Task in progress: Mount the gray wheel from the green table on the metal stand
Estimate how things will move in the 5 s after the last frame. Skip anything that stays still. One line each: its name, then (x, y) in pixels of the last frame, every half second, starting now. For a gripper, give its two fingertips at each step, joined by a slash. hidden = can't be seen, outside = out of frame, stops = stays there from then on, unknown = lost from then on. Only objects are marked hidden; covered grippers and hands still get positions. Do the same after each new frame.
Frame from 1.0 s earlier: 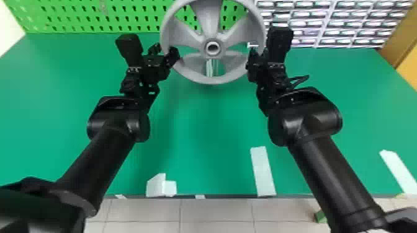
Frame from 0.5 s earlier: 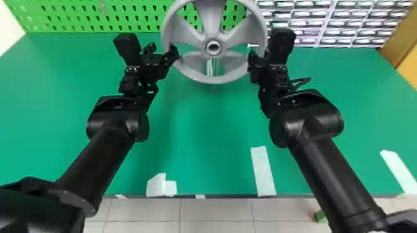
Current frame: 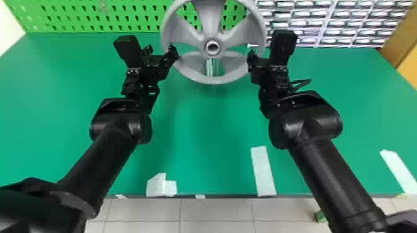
robot's left gripper: (149, 44)/(169, 42) (152, 44)/(174, 42) (156, 44)/(181, 43) (157, 44)/(184, 43) (154, 45)/(182, 44) (150, 45)/(179, 45) (147, 52)/(176, 52) (140, 63)/(170, 64) (122, 72)/(154, 74) (104, 76)/(137, 78) (92, 80)/(126, 81)
robot's right gripper: (259, 49)/(276, 51) (255, 49)/(275, 51) (250, 50)/(277, 52) (247, 51)/(280, 53) (248, 51)/(282, 54) (247, 51)/(282, 54) (247, 53)/(282, 56) (246, 60)/(282, 60) (244, 67)/(280, 64) (247, 80)/(282, 75) (254, 85)/(288, 80)

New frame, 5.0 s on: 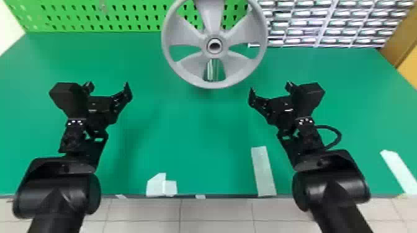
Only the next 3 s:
robot's left gripper: (92, 80)/(126, 81) (85, 78)/(120, 78) (86, 77)/(121, 77) (85, 73)/(120, 73) stops

